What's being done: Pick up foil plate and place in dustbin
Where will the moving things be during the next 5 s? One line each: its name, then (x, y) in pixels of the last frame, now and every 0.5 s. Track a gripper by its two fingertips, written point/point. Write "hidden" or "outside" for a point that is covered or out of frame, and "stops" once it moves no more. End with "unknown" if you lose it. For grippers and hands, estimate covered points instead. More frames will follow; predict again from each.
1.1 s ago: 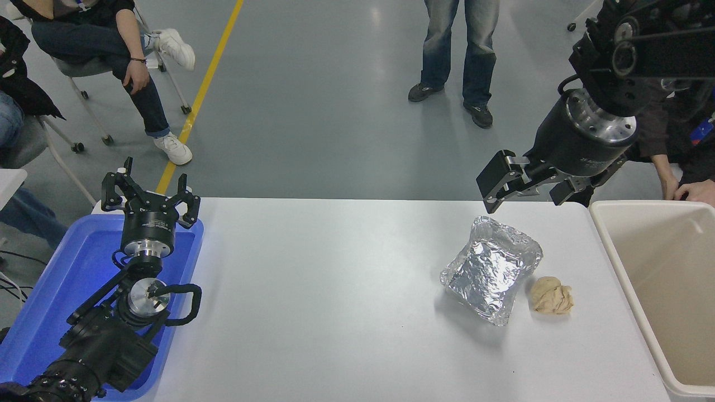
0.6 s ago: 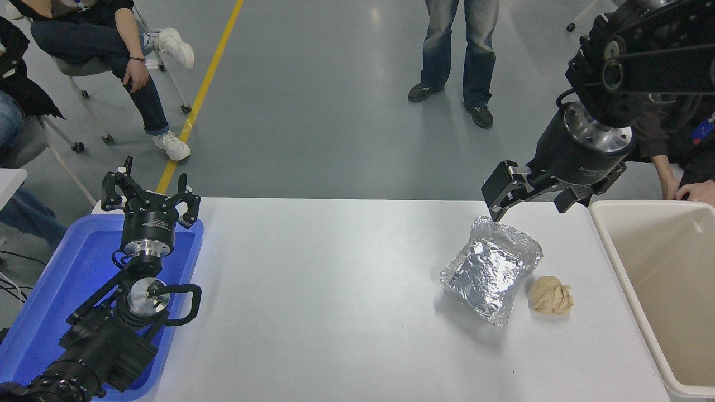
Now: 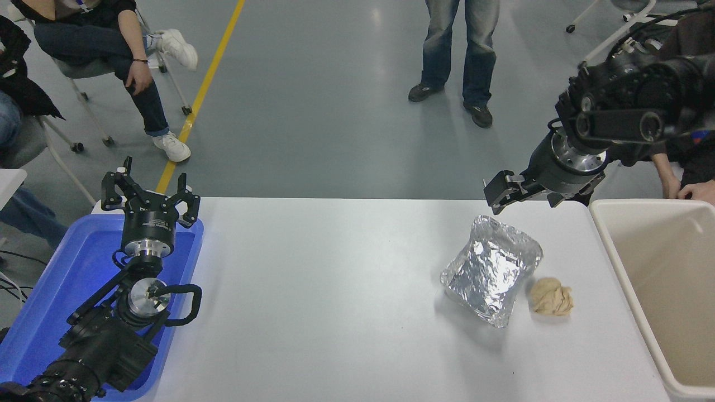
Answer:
crumpled foil plate: (492, 269) (492, 269) (492, 269) (492, 269) (492, 269) (491, 269) (486, 266) (489, 253) (520, 209) (556, 166) (606, 148)
robot's right gripper: (501, 210)/(554, 203) (501, 231)/(548, 228) (499, 256)/(544, 259) (504, 272)/(550, 279) (495, 279)/(539, 287) (500, 287)/(518, 291) (511, 280)/(511, 280) (517, 268)/(517, 268) (551, 211)/(551, 211) (604, 156)/(604, 156) (639, 144)/(639, 144)

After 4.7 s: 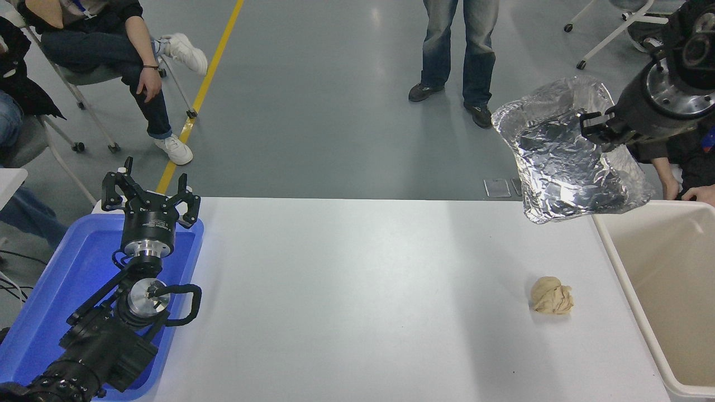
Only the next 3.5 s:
crumpled foil plate: (570, 151) (636, 146) (708, 203) (691, 245) (666, 282) (645, 301) hidden hidden
robot's right gripper: (613, 145)/(613, 145) (701, 144)/(701, 144) outside outside (693, 268)/outside (673, 258)/outside (595, 243)/(646, 248) (518, 245)/(571, 244)

